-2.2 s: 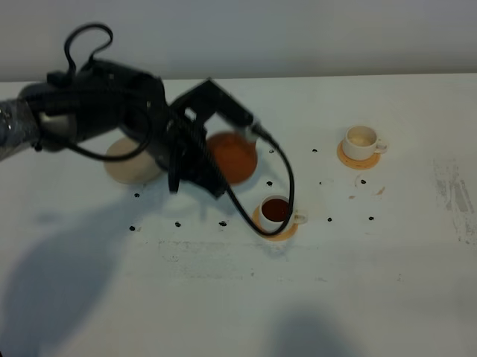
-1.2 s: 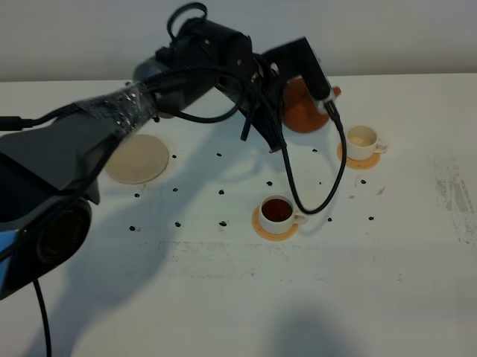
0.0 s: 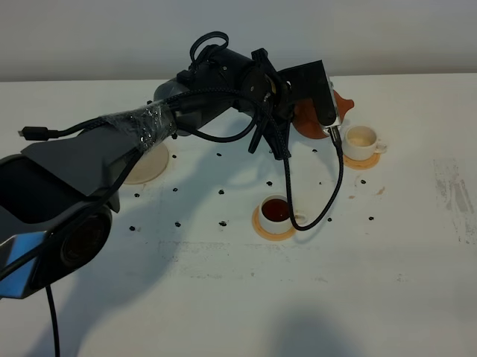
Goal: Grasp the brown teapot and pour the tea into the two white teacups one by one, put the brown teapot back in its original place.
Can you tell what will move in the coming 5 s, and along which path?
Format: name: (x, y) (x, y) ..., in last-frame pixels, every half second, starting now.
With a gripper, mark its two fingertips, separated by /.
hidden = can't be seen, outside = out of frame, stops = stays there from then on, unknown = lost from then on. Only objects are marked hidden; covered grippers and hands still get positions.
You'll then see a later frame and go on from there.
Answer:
brown teapot: (317, 113) (319, 112) (320, 111) (324, 105) (328, 108) (325, 112) (329, 106) (335, 102) stops
black robot gripper: (288, 112)/(291, 118) (290, 110)/(292, 116) (291, 107)/(293, 113) (296, 101)/(297, 108) (300, 103)/(301, 111) (299, 105)/(299, 112) (305, 98)/(304, 105) (313, 93)/(311, 99) stops

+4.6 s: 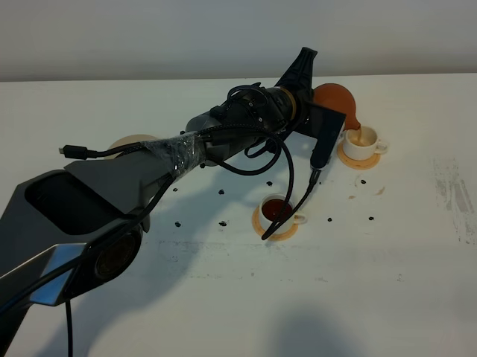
brown teapot: (332, 108) (335, 104) (337, 101) stops
black robot gripper: (313, 95)/(310, 102) (316, 91)/(312, 98) (319, 88)/(315, 94) (320, 87)/(317, 93) (321, 86)/(317, 92) (322, 86)/(318, 91) stops

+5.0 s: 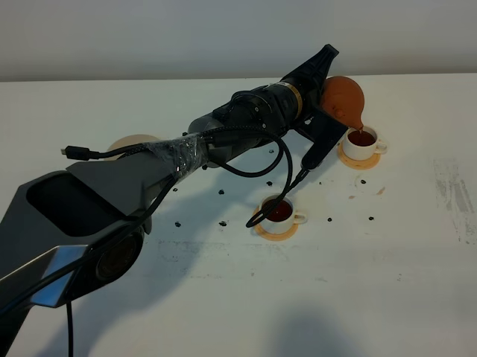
brown teapot: (341, 100) (341, 100) (339, 96) (322, 111) (310, 103) (297, 117) (280, 131) (250, 128) (220, 126) (184, 127) (129, 141)
black robot gripper: (325, 87)/(320, 92) (325, 87)/(320, 92) (322, 83)/(319, 89) (303, 99)/(300, 106) (283, 100)/(284, 108) (268, 120)/(272, 126) (251, 139)/(256, 143) (222, 138)/(228, 142) (194, 136)/(199, 140) (158, 140)/(164, 143) (105, 157)/(111, 160)

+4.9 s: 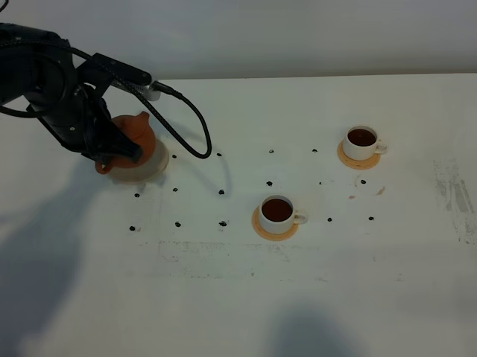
black robot gripper: (105, 157)/(111, 160) (107, 158)/(113, 161) (108, 160)/(114, 163) (108, 163)/(114, 165) (100, 161)/(122, 166) (40, 162)/(71, 167) outside outside outside outside outside

